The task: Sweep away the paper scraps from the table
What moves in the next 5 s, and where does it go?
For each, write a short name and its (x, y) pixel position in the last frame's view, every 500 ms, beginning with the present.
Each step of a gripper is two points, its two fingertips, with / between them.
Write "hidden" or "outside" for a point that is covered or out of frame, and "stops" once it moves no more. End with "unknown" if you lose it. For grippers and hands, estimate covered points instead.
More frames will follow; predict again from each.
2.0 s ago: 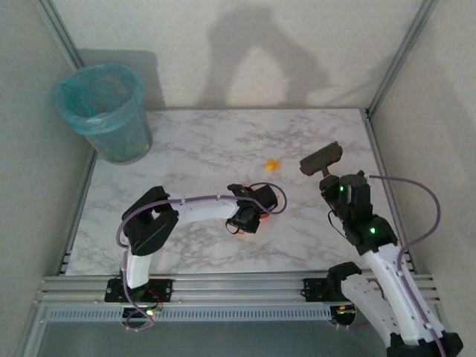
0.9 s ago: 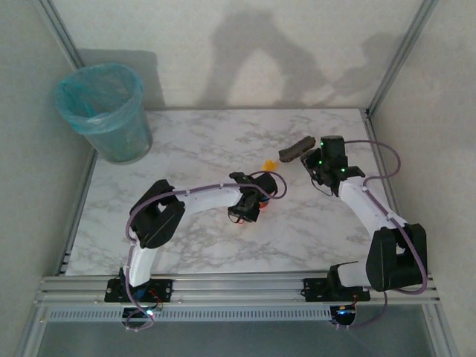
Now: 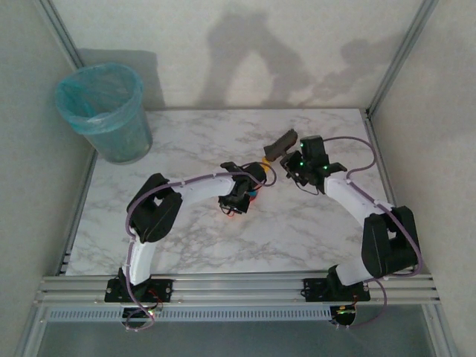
dark brown hand brush: (284, 149) (280, 162) (280, 162) (272, 144) (252, 144) (243, 156) (253, 159) (256, 162) (247, 166) (261, 161) (277, 164)
pink dustpan: (243, 186) (244, 186) (239, 189) (221, 200) (220, 196) (221, 192) (222, 190) (222, 190) (223, 190) (224, 187) (227, 174)
yellow paper scrap: (265, 163) (242, 162) (234, 163) (234, 164) (234, 164) hidden (235, 184) (235, 184) hidden hidden hidden
blue paper scrap: (253, 193) (253, 193) (249, 196) (231, 204) (228, 200) (228, 196) (230, 194) (230, 194) (227, 195) (227, 193) hidden
robot's left gripper: (230, 207)/(236, 209) (232, 208)/(238, 210) (229, 210)/(235, 211) (204, 225)/(209, 226) (204, 220)/(210, 221) (209, 214)/(215, 215) (210, 214)/(216, 215) (211, 214)/(217, 215) (211, 213)/(217, 214) (215, 210)/(221, 211) (221, 206)/(227, 207)
robot's right gripper: (284, 164)/(288, 169) (280, 181)/(284, 186) (285, 178)/(291, 183) (268, 155)/(273, 160) (250, 149)/(255, 154) (246, 169)/(251, 174) (256, 173)/(260, 179) (260, 174)/(265, 179) (253, 186)/(259, 190) (277, 182)/(283, 185) (316, 197)/(322, 201)

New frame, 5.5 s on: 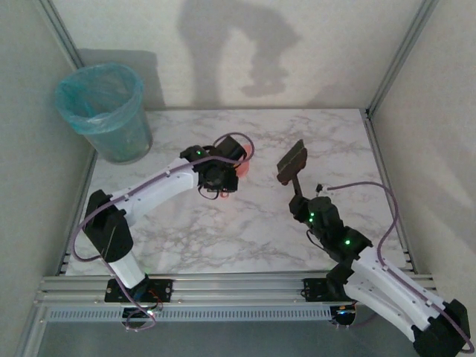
dark brown hand brush: (293, 167) (271, 174) (257, 177) (253, 176) (252, 177) (250, 177) (249, 177) (248, 177) (248, 176) (260, 170) (276, 163)
pink dustpan: (231, 162) (204, 114) (170, 89) (142, 73) (125, 70) (112, 70) (103, 69) (103, 68) (103, 68) (164, 102) (224, 143)
robot's left gripper: (224, 185)/(230, 185) (202, 135)/(209, 133) (168, 121)/(175, 118) (145, 104)/(150, 99) (140, 92)/(142, 86) (130, 90)/(130, 84) (116, 96)/(114, 90) (116, 91)/(113, 86) (120, 92)/(118, 87) (193, 90)/(196, 87) (222, 182)/(228, 182)
robot's right gripper: (295, 198)/(300, 201) (278, 201)/(283, 203) (266, 203)/(272, 204) (265, 203)/(271, 204) (264, 202)/(270, 203) (262, 203)/(268, 203) (261, 203)/(268, 203) (261, 203)/(267, 203) (261, 202)/(267, 203) (268, 197)/(274, 198) (283, 197)/(290, 198)

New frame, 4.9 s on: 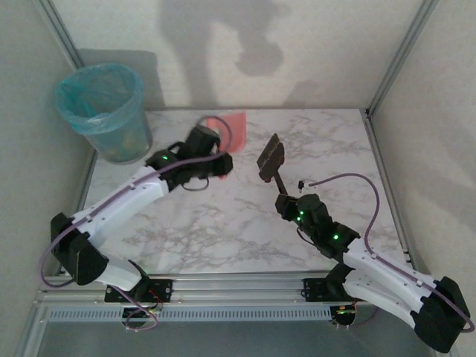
dark brown hand brush: (273, 164) (287, 163) (290, 167) (285, 170) (272, 168) (256, 166) (254, 166) (263, 178) stops
pink dustpan: (225, 135) (218, 175) (213, 192) stops
robot's left gripper: (222, 163)/(228, 162) (210, 211)/(216, 211) (203, 215)/(209, 216) (201, 212)/(214, 213) (185, 193)/(210, 190) (157, 201)/(183, 193) (153, 199)/(179, 188) (151, 199)/(177, 187) (150, 199)/(176, 188) (137, 200)/(161, 185) (144, 167)/(170, 155)
robot's right gripper: (280, 196)/(286, 197) (293, 197)/(300, 199) (290, 199)/(297, 201) (289, 200)/(295, 202) (277, 197)/(283, 199) (264, 194)/(269, 196) (260, 195)/(264, 199) (266, 207)/(271, 213) (267, 212)/(277, 222) (295, 200)/(315, 214) (304, 171)/(330, 179)

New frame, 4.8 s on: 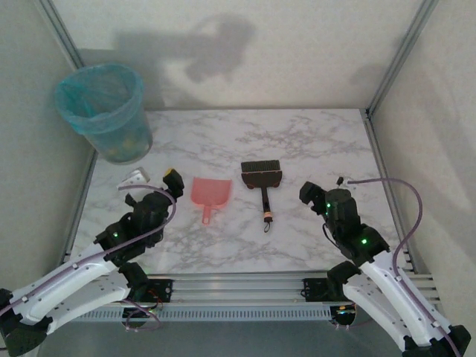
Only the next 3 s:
robot's left gripper: (143, 183)/(169, 170) (108, 144)/(130, 126) (107, 170)/(130, 155) (117, 175)/(142, 165) (125, 177)/(151, 170) (123, 172)/(149, 165) (124, 173)/(149, 166)
robot's right gripper: (308, 185)/(331, 198) (309, 165)/(337, 168) (313, 181)/(339, 184) (307, 178)/(333, 178) (306, 178)/(331, 178) (315, 170)/(341, 174) (315, 171)/(340, 174)

